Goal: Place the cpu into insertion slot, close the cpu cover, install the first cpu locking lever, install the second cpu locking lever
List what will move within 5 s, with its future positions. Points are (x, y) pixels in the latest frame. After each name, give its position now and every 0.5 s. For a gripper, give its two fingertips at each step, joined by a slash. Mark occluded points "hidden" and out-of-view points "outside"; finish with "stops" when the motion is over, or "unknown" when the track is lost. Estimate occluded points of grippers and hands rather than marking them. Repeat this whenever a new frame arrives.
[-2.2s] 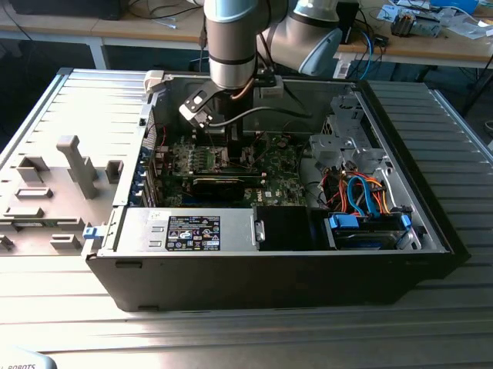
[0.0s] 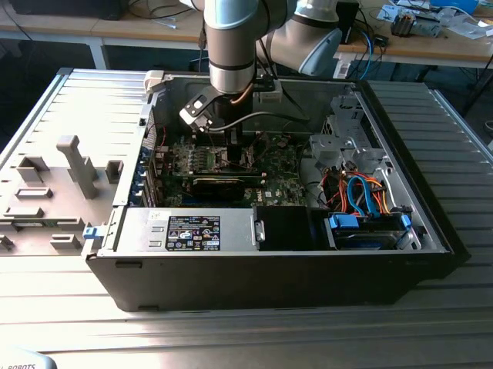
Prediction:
gripper: (235, 167)/(234, 153) (235, 167)/(234, 154) (235, 167)/(234, 154) (235, 168)/(234, 152) (235, 167)/(234, 151) (235, 165)/(234, 149) (235, 162)/(235, 153) (235, 159)/(235, 158) (235, 160)/(235, 160) (235, 162)/(235, 161) (235, 154)/(235, 154)

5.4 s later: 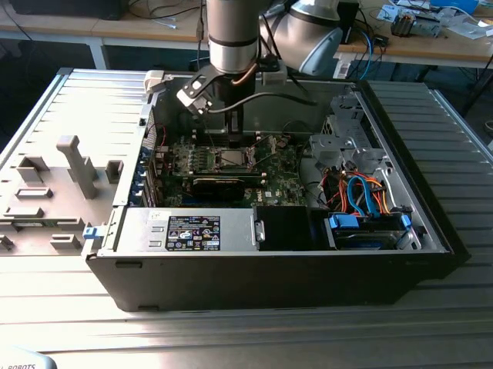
gripper: (236, 148)/(236, 148) (231, 146)/(231, 146) (232, 143)/(232, 143) (232, 143)/(232, 143) (235, 139)/(235, 139) (235, 136)/(235, 136) (236, 135)/(236, 134) (237, 134)/(237, 133) (239, 133)/(239, 133) stops

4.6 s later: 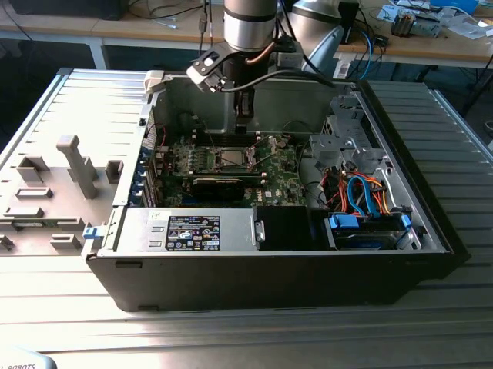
gripper: (241, 133)/(241, 133) (242, 133)/(242, 133) (244, 133)/(244, 133) (248, 133)/(248, 133) (252, 133)/(252, 133) (256, 133)/(256, 133) (261, 133)/(261, 133) (265, 133)/(265, 133) (268, 133)/(268, 133) (272, 133)/(272, 133) (274, 134)/(274, 133)

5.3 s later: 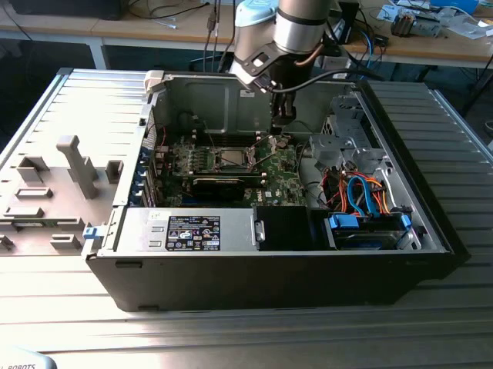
gripper: (274, 134)/(274, 133) (275, 134)/(275, 134) (276, 134)/(276, 134) (277, 134)/(277, 134) (279, 135)/(279, 135) (279, 136)/(279, 136) (280, 136)/(280, 136) (280, 137)/(280, 137) (281, 138)/(281, 137) (281, 138)/(281, 138) (284, 140)/(284, 140)

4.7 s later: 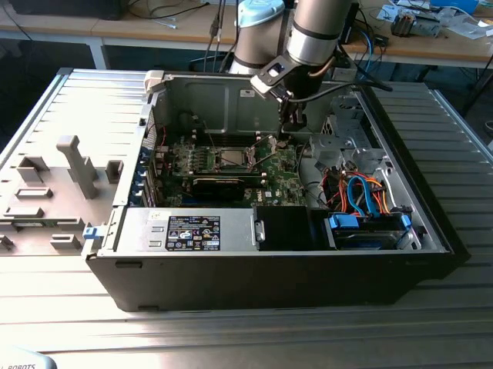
metal CPU socket cover: (263, 151) (262, 150) (261, 149) (259, 148) (258, 147) (256, 146) (255, 146) (252, 145) (250, 145) (243, 150) (233, 157)
gripper: (282, 139)/(282, 139) (284, 141)/(284, 141) (282, 143)/(282, 143) (275, 143)/(275, 143) (272, 143)/(272, 143) (268, 143)/(268, 143) (265, 143)/(265, 143) (262, 143)/(262, 143) (259, 143)/(259, 143) (257, 143)/(257, 143) (255, 143)/(255, 143)

